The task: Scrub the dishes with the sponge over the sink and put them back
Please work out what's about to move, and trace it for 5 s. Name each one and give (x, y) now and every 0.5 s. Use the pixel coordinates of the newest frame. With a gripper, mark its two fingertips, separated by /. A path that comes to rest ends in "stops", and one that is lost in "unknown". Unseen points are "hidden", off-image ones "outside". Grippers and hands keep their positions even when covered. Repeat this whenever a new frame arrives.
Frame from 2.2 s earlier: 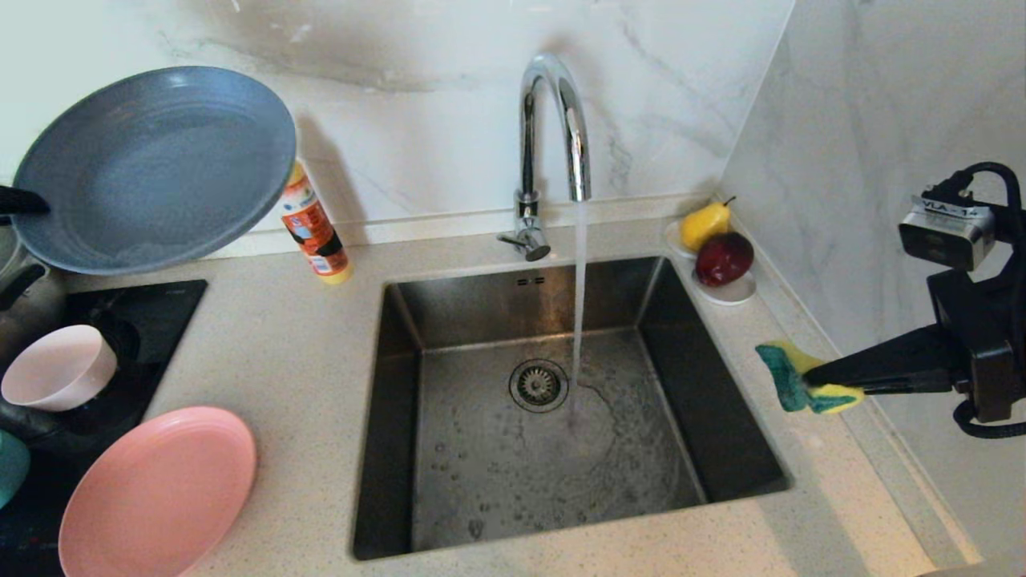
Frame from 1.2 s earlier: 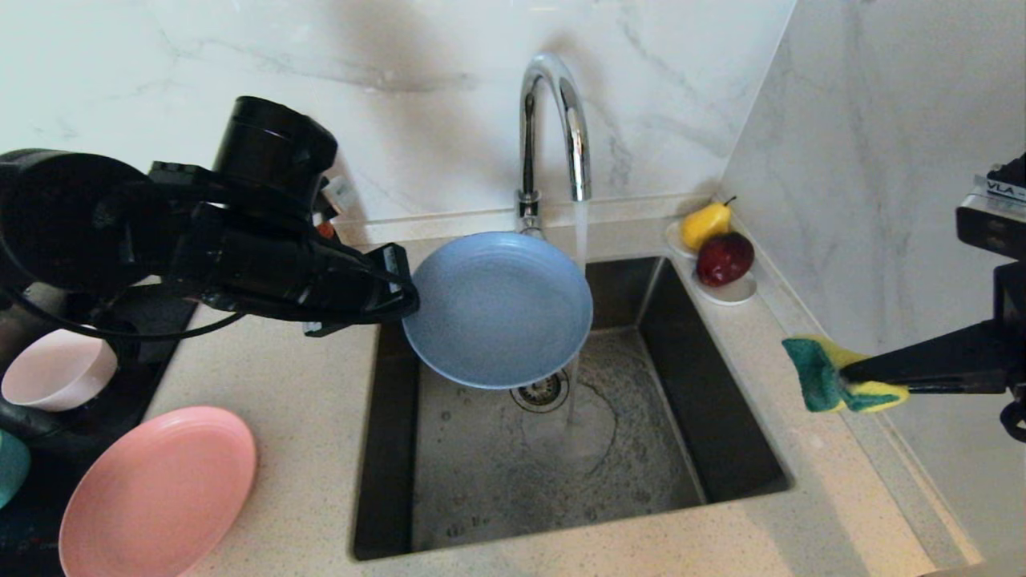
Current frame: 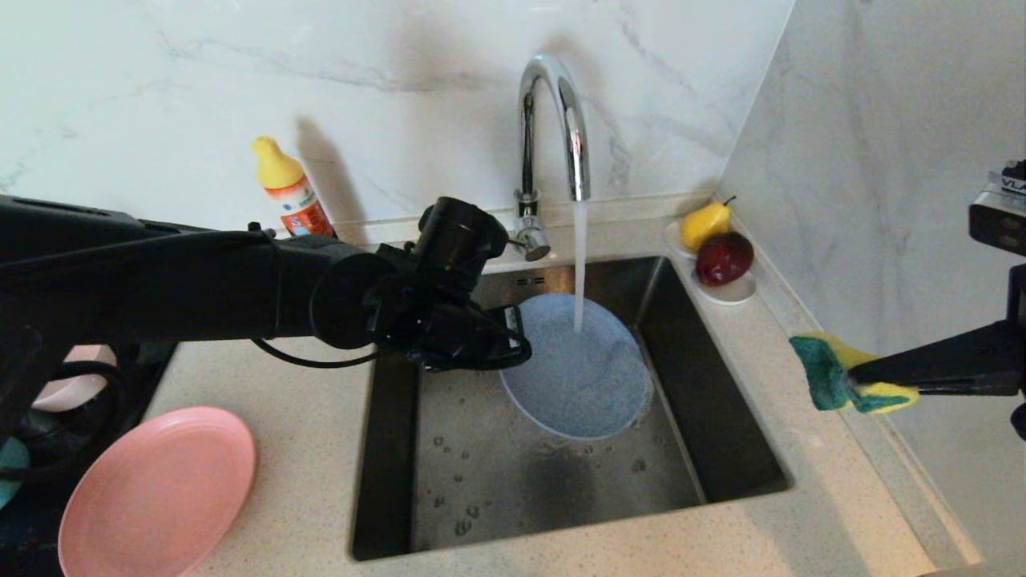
blue plate: (574, 365) (506, 341) (446, 315) (442, 301) (455, 323) (473, 351) (490, 375) (514, 395) (529, 406) stops
yellow and green sponge: (850, 373) (845, 377) (842, 381) (843, 390) (816, 413) (732, 450) (618, 491) (544, 504) (506, 503) (489, 499) (512, 461)
robot's left gripper: (497, 348)/(498, 348) (413, 323)/(414, 323) (380, 297)/(381, 297) (370, 285)/(371, 285) (365, 286)/(367, 286) (372, 339)/(373, 339) (385, 351)/(386, 351) (423, 356)/(424, 356) (434, 368)/(435, 368) stops
robot's right gripper: (858, 375)/(859, 376) (850, 381)/(851, 382) (851, 384)/(851, 385) (849, 393)/(850, 394) (843, 409)/(843, 410) (760, 481)/(760, 481) (615, 517)/(616, 517) (540, 508)/(541, 508) (500, 496)/(502, 496) (482, 511)/(484, 510) (510, 467)/(512, 467)

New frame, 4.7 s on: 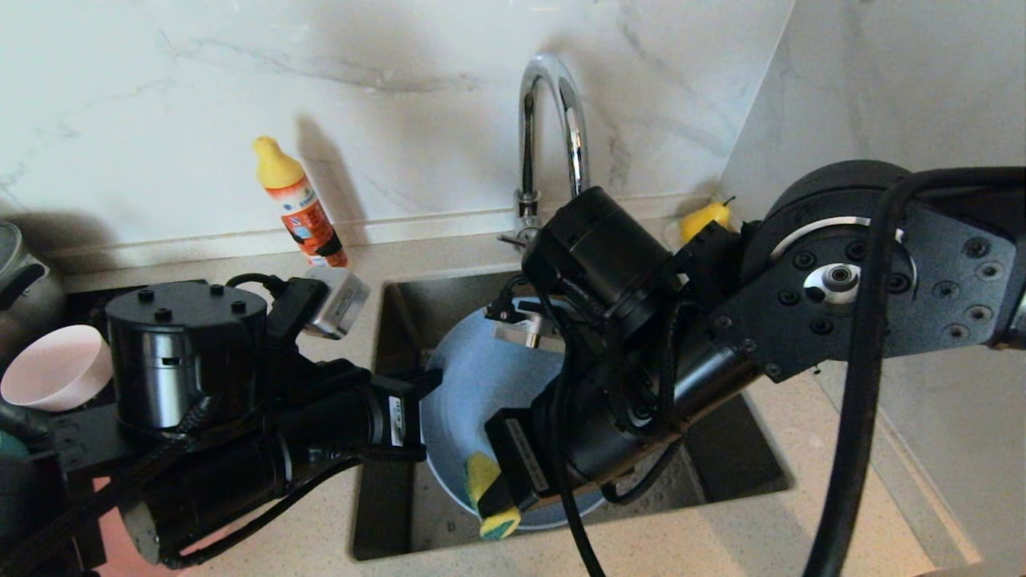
yellow and green sponge: (492, 495) (520, 446) (531, 422) (536, 403) (519, 413) (482, 450) (466, 459) (478, 438) (502, 402) (541, 407) (541, 402)
robot's left gripper: (432, 374)/(433, 374) (426, 373)/(427, 373) (421, 380)/(422, 380) (422, 386)/(423, 386) (423, 387)/(425, 387) (423, 387)/(424, 387) (421, 389)/(422, 390) (420, 390)/(421, 390) (419, 389)/(420, 390) (417, 382)/(418, 382) (418, 377)/(419, 377)
robot's right gripper: (488, 503)/(490, 503) (518, 452)/(520, 452) (538, 413)/(539, 413) (541, 387)/(543, 388) (508, 404)/(510, 404) (466, 463)/(468, 463) (456, 470)/(458, 470) (481, 442)/(483, 442) (514, 391)/(516, 391) (559, 403)/(561, 403) (530, 465)/(531, 465)

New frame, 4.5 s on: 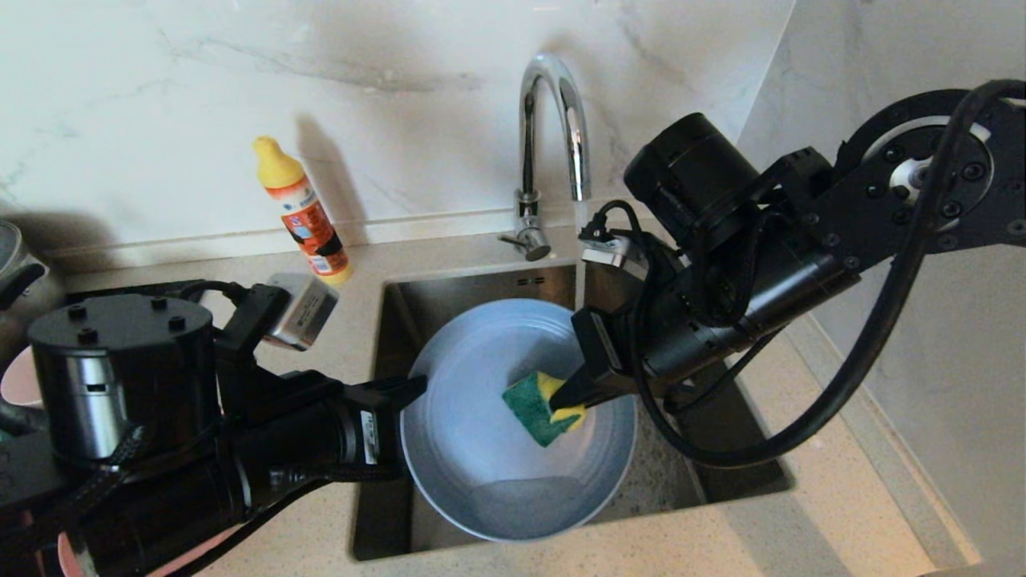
blue plate: (518, 420) (518, 419) (519, 417) (522, 401) (534, 356) (556, 343) (556, 345) (564, 349) (511, 336) (436, 315) (410, 294)
yellow and green sponge: (543, 407) (541, 401) (538, 395) (666, 301) (836, 282) (889, 307) (902, 325) (907, 338) (897, 349) (883, 363) (871, 371)
robot's left gripper: (417, 381)/(418, 382) (418, 376)/(419, 376) (419, 380)/(420, 380) (427, 374)/(428, 374) (444, 343)/(444, 343) (481, 333)/(482, 333) (500, 340)/(501, 340) (497, 335)/(498, 335) (462, 337)/(463, 337) (361, 299)/(362, 299) (337, 278)/(338, 278)
robot's right gripper: (560, 405)/(561, 405) (526, 470)/(527, 470) (509, 452)/(511, 452) (661, 291)/(663, 292) (857, 269)/(857, 270) (900, 307)/(900, 308) (921, 324)/(922, 325) (920, 338)/(921, 339) (919, 352)/(920, 353) (893, 364)/(893, 365) (880, 374)/(881, 375)

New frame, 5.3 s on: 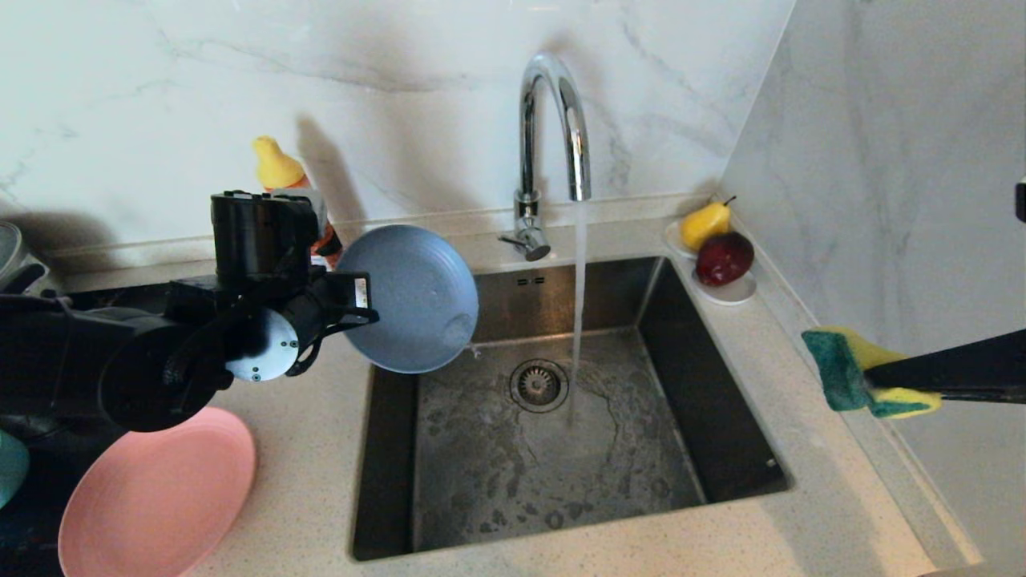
blue plate: (406, 298) (356, 307) (277, 309) (223, 323) (221, 340) (230, 343) stops
yellow and green sponge: (866, 373) (864, 387) (843, 391) (830, 387) (824, 390) (823, 400) (814, 406) (802, 420) stops
robot's left gripper: (333, 283)/(334, 283) (279, 291)/(280, 291) (187, 321)/(188, 320) (134, 342)/(134, 342) (137, 367)/(138, 366) (142, 387)/(170, 366) (81, 408)/(148, 364) (12, 506)/(87, 465) (69, 521)/(71, 520) (84, 528)/(85, 527) (111, 523)/(112, 522)
robot's right gripper: (875, 377)/(875, 378) (872, 391)/(873, 392) (848, 391)/(849, 392) (835, 388)/(836, 389) (830, 394)/(831, 395) (828, 402)/(829, 403) (824, 408)/(825, 409) (802, 422)/(803, 423) (803, 431)/(804, 432) stops

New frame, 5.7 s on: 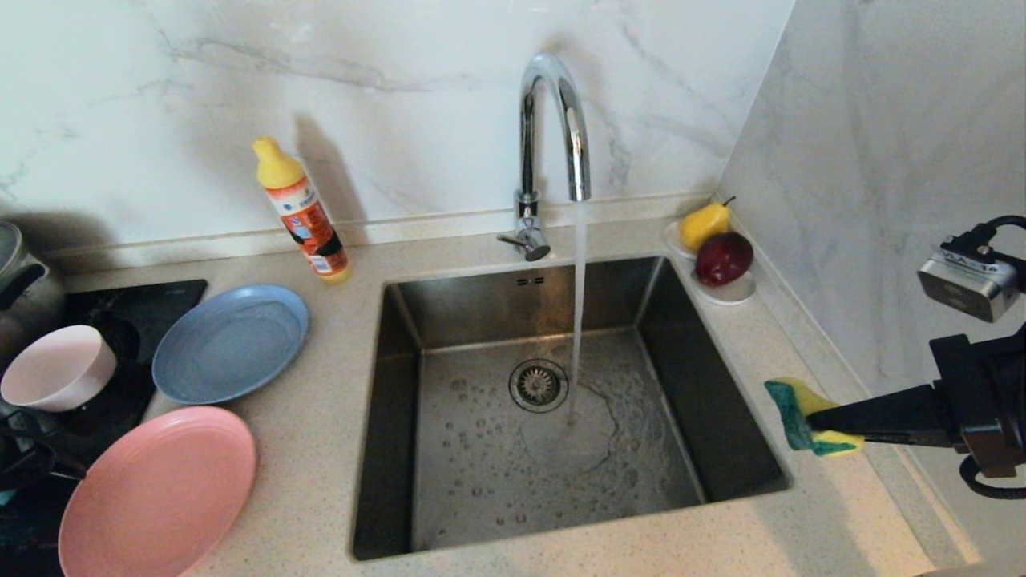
pink plate: (157, 497) (157, 497) (157, 497) (172, 494) (185, 491) (188, 490) (188, 490) (203, 488) (215, 469) (221, 457) (217, 489)
yellow and green sponge: (811, 417) (811, 417) (814, 416) (826, 412) (830, 412) stops
robot's left gripper: (7, 518)/(76, 474) (17, 552)/(108, 491) (36, 560)/(130, 492) (72, 560)/(162, 488) (89, 548)/(178, 477) (92, 543)/(179, 473) (99, 541)/(184, 474) (120, 530)/(168, 491) (140, 512)/(141, 511) (130, 511)/(131, 510) (101, 533)/(102, 532)
robot's right gripper: (816, 421)/(817, 422) (815, 421)/(815, 422) (820, 421)/(821, 422) (831, 415)/(832, 415) (836, 417)/(837, 418) stops

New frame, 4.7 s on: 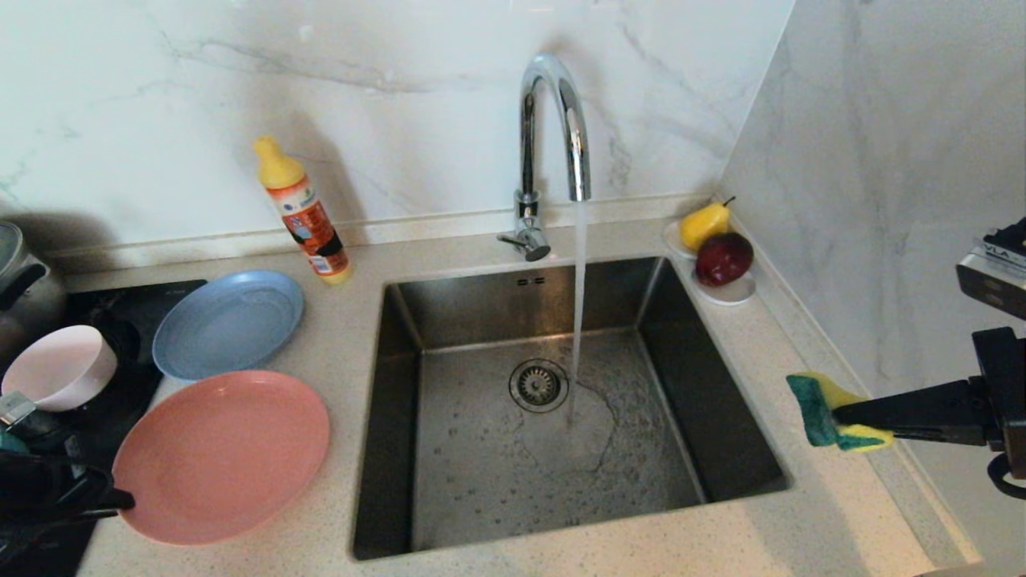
pink plate: (221, 457) (228, 493) (302, 465) (416, 403) (521, 397) (579, 397) (592, 374) (559, 356) (504, 345) (449, 334) (425, 347)
yellow and green sponge: (837, 412) (835, 414) (836, 414) (838, 414) (843, 416) (845, 417) (845, 417) (841, 422) (835, 430) (829, 439) (811, 450)
robot's left gripper: (125, 508)/(126, 507) (101, 544)/(102, 543) (181, 491)/(182, 490) (333, 396)/(334, 396) (440, 393)/(441, 392) (498, 396)/(499, 395) (524, 380)/(524, 380) (512, 356)/(513, 356) (435, 343)/(436, 343) (373, 329)/(374, 329) (345, 340)/(346, 340)
robot's right gripper: (842, 415)/(843, 416) (839, 418)/(840, 419) (841, 418)/(842, 419) (843, 418)/(844, 419) (848, 420)/(849, 421) (853, 419)/(854, 420) (855, 419)/(855, 420) (852, 423)/(852, 423) (846, 429)/(846, 429) (838, 443)/(839, 444) (821, 456)/(822, 457)

